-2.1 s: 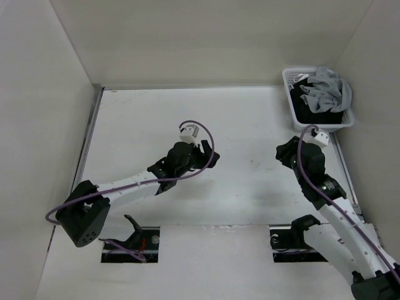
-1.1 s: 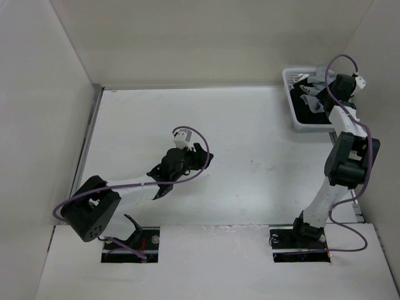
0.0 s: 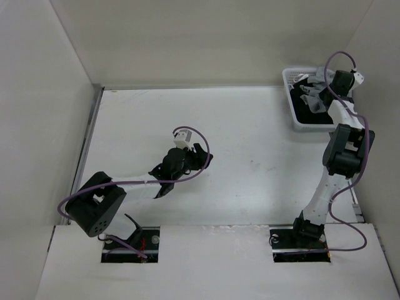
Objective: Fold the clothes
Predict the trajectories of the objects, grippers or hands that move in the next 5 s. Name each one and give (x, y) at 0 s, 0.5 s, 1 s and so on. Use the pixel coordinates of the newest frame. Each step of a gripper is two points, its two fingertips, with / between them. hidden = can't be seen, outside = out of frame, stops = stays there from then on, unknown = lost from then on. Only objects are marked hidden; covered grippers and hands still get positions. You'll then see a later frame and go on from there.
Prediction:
gray tank top: (327, 91) (327, 91) (326, 92) (280, 114) (227, 140) (203, 160) (210, 176) stops
robot's left gripper: (203, 155)/(212, 155) (203, 155)/(212, 155) (203, 156)/(212, 156) (195, 151)/(205, 150) (158, 142)/(166, 138) (181, 165)/(190, 162) (191, 172)/(201, 172) (211, 173)/(221, 175) (225, 176)/(234, 180) (221, 177)/(229, 180) (224, 176)/(230, 179)
robot's right gripper: (326, 95)/(327, 96) (324, 97)/(326, 99) (323, 100)/(323, 100) outside (246, 115)/(246, 115) (227, 178)/(227, 178) (223, 218)/(223, 218) (237, 188)/(238, 188) (258, 173)/(261, 174) (257, 174)/(260, 176) (255, 174)/(258, 176)

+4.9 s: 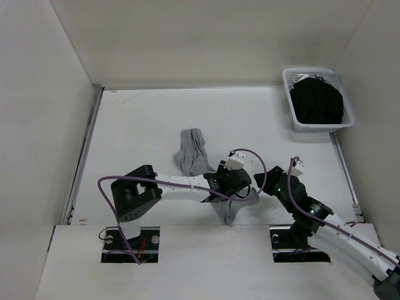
gray tank top: (210, 176) (210, 176) (209, 177) (206, 173) (203, 171) stops
robot's left gripper: (224, 176)/(231, 178) (225, 174)/(227, 175) (194, 160)/(196, 160) (171, 153)/(173, 153) (167, 146)/(169, 145) (170, 144)/(172, 143) (171, 143)/(173, 143) stops
robot's right gripper: (255, 175)/(258, 177) (253, 176)/(257, 178) (243, 194)/(249, 196) (244, 193)/(251, 196) (237, 210)/(240, 210) (230, 205)/(232, 205) (231, 203)/(233, 203) (236, 208)/(237, 207) (229, 205)/(233, 205) (228, 204)/(231, 204) (231, 208)/(233, 208)

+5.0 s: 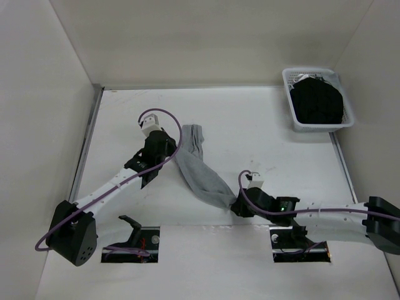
gray tank top: (201, 170) (201, 170) (201, 170) (198, 167) (194, 121) (202, 123) (209, 128) (208, 129) (206, 152) (205, 166) (205, 162)
robot's left gripper: (172, 140)/(174, 140) (172, 140)/(174, 140) (173, 140)/(174, 139) (169, 137)/(171, 136) (104, 76)/(106, 75) (101, 42)/(102, 41) (148, 62)/(149, 61) (128, 32)/(130, 31) (151, 146)/(152, 145) (151, 176)/(153, 175) (163, 127)/(165, 127)
robot's right gripper: (231, 208)/(233, 208) (229, 207)/(232, 207) (226, 205)/(228, 205) (226, 192)/(226, 192) (280, 99)/(280, 99) (306, 50)/(306, 50) (249, 51)/(249, 51) (276, 26)/(276, 26) (246, 162)/(246, 162) (236, 221)/(236, 221) (252, 153)/(252, 153)

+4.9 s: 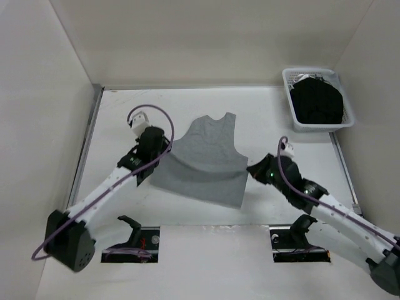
gray tank top: (204, 164) (208, 151) (210, 145) (210, 145) (210, 145) (210, 145) (209, 145) (208, 148) (203, 162) (198, 176) (199, 162)
robot's left gripper: (162, 139)/(163, 138) (168, 104)/(175, 100) (155, 152)/(160, 148) (159, 167)/(163, 162) (162, 162)/(163, 161) (160, 163)/(161, 162) (159, 164)/(160, 163) (159, 164)/(160, 163) (154, 140)/(155, 139) (137, 122)/(138, 121) (159, 129)/(160, 128)
robot's right gripper: (248, 167)/(248, 167) (251, 115)/(253, 116) (243, 147)/(243, 147) (249, 166)/(249, 166) (245, 171)/(250, 173) (246, 179)/(250, 182) (246, 177)/(249, 180) (246, 178)/(246, 178) (253, 157)/(253, 157) (271, 149)/(271, 149) (247, 139)/(247, 139)

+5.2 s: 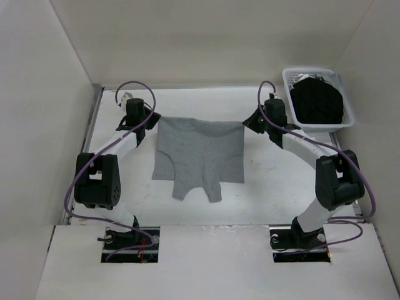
gray tank top: (199, 154) (200, 158) (198, 165) (199, 166) (207, 167) (218, 165) (206, 165) stops
robot's left gripper: (159, 116)/(160, 115) (151, 143)/(152, 142) (147, 165)/(148, 162) (155, 164)/(157, 160) (182, 155)/(185, 153) (188, 154)/(191, 152) (166, 147)/(168, 145) (180, 154)/(184, 152) (184, 154)/(187, 152) (154, 158)/(164, 151) (164, 160)/(175, 155)
robot's right gripper: (244, 123)/(244, 123) (245, 148)/(245, 148) (243, 179)/(244, 180) (238, 170)/(242, 172) (243, 163)/(243, 163) (237, 148)/(237, 148) (187, 152)/(192, 152) (216, 166)/(216, 166) (216, 173)/(222, 174) (255, 158)/(262, 160) (261, 164)/(267, 167)

